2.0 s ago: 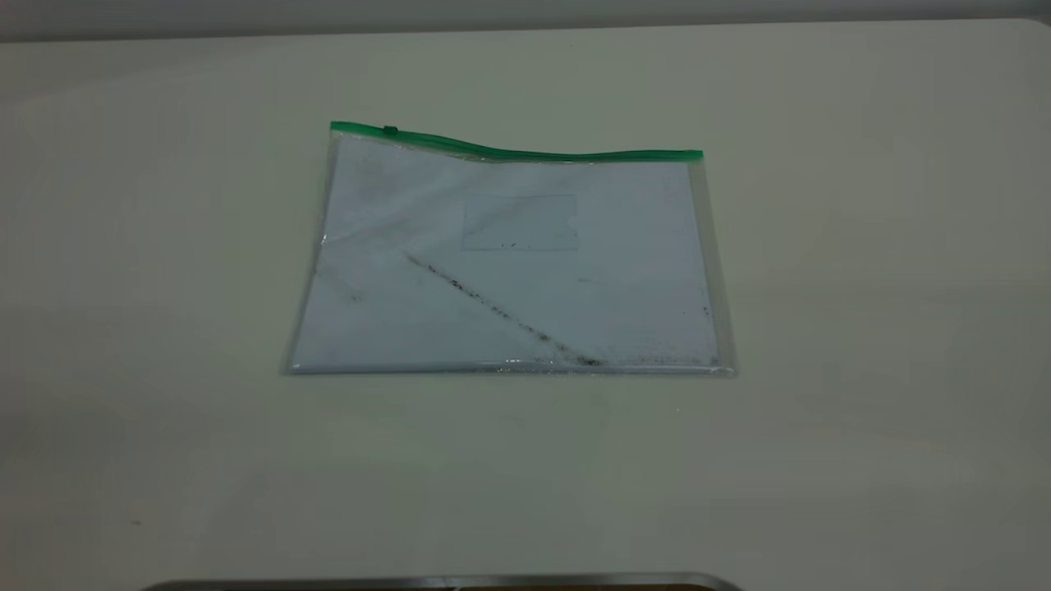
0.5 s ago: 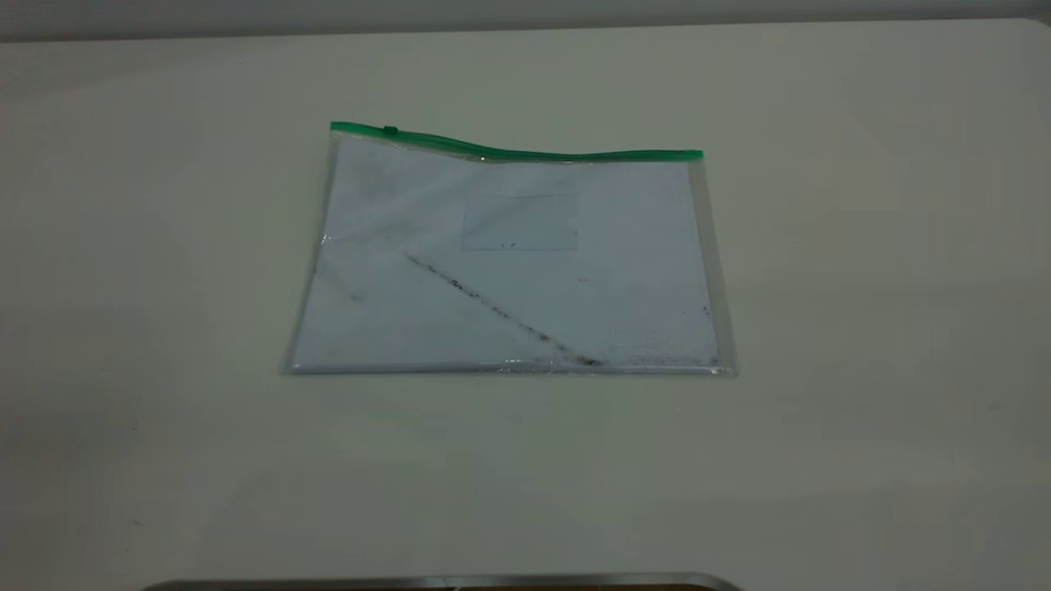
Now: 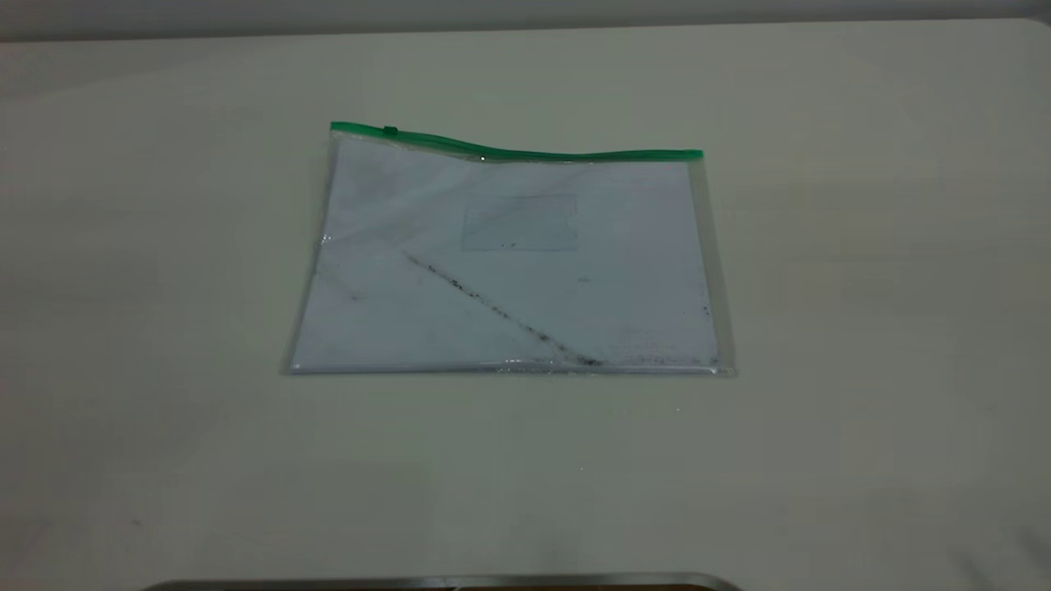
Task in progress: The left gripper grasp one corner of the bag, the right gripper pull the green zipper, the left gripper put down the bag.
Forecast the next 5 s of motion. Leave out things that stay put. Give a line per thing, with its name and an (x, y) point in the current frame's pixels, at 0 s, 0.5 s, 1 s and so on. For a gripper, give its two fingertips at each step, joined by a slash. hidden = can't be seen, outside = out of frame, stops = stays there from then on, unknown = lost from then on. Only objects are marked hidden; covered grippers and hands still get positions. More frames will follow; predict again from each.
clear document bag with green zipper: (512, 259) (512, 259) (512, 259) (512, 259) (512, 259) (512, 258) (514, 258) (455, 202) (460, 208) (475, 225) (490, 242)
robot's left gripper: outside outside (92, 55)/(163, 49) (279, 126)/(323, 117) (339, 178)/(376, 161) (372, 161)/(402, 147) (392, 173)/(413, 165) (368, 81)/(370, 82) (377, 25)/(377, 27) (420, 88)/(420, 90) (428, 86)/(428, 89)
robot's right gripper: outside outside outside outside outside outside outside outside outside outside (434, 22)/(462, 16)

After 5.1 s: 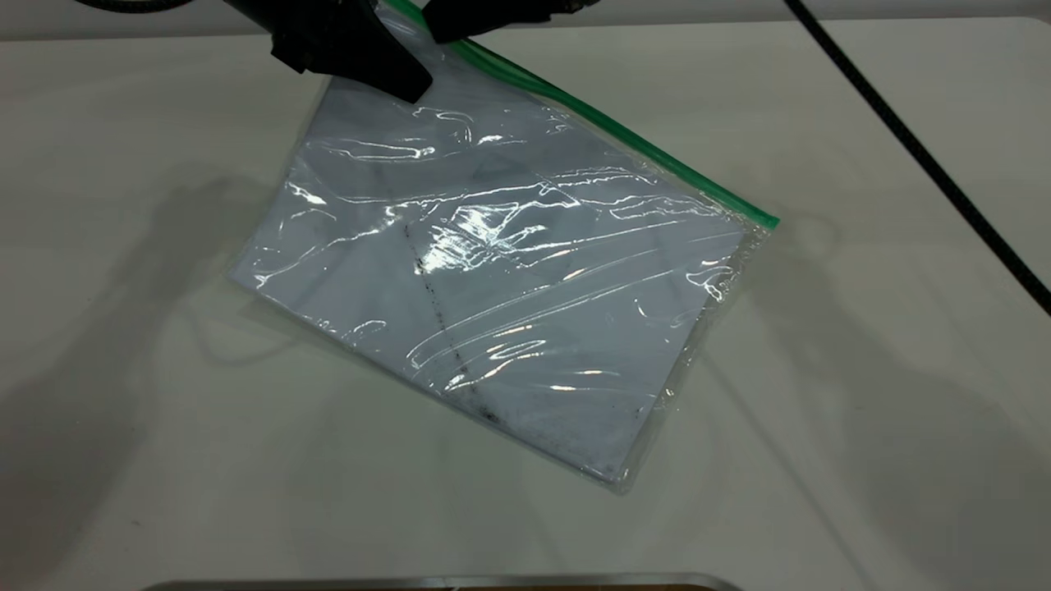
clear document bag with green zipper: (493, 245) (493, 245) (493, 245) (493, 245) (493, 245) (483, 227) (449, 190) (433, 177) (426, 173) (420, 171) (416, 171)
robot's left gripper: (428, 86)/(428, 89) (428, 86)/(428, 89) (428, 86)/(428, 90) (428, 86)/(428, 90) (428, 86)/(428, 89) (439, 50)/(439, 53) (416, 10)/(417, 12) outside/(393, 1) stops
robot's right gripper: (429, 25)/(458, 19) (422, 35)/(448, 30) (429, 32)/(440, 30) (430, 31)/(438, 30) (435, 36)/(438, 36) (474, 41)/(476, 40) (550, 70)/(552, 69) (618, 134)/(619, 133) (665, 175)/(666, 174) (682, 194)/(684, 193) (677, 190)/(681, 187)

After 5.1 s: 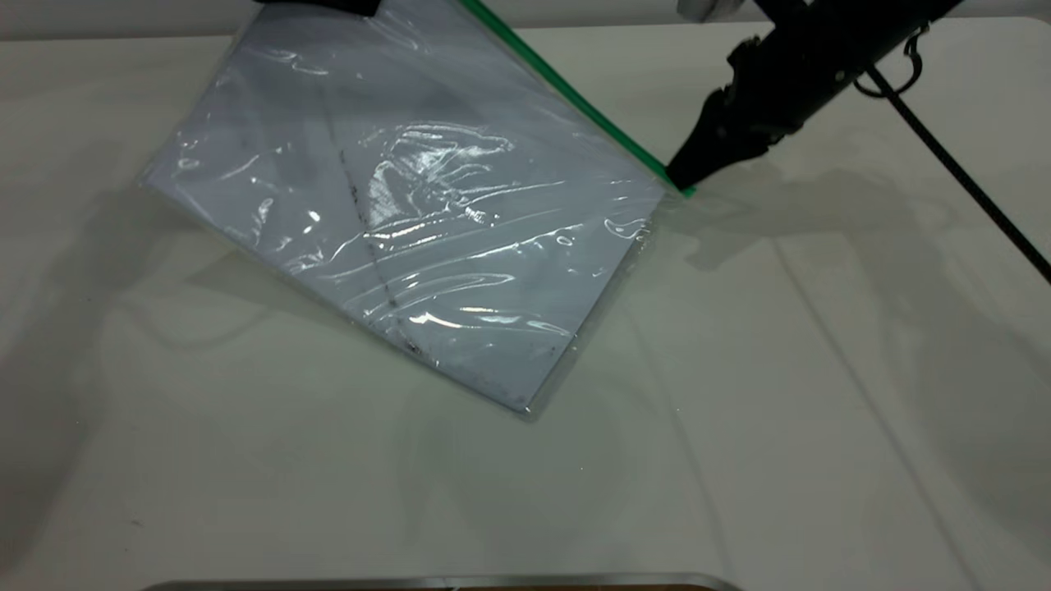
clear document bag with green zipper: (415, 171) (465, 245) (507, 309) stops
robot's left gripper: (383, 0)/(384, 2) (433, 86)/(439, 88) (401, 29)/(430, 31) outside outside outside outside outside outside outside outside
robot's right gripper: (670, 177)/(678, 172) outside outside outside outside outside outside outside outside outside outside

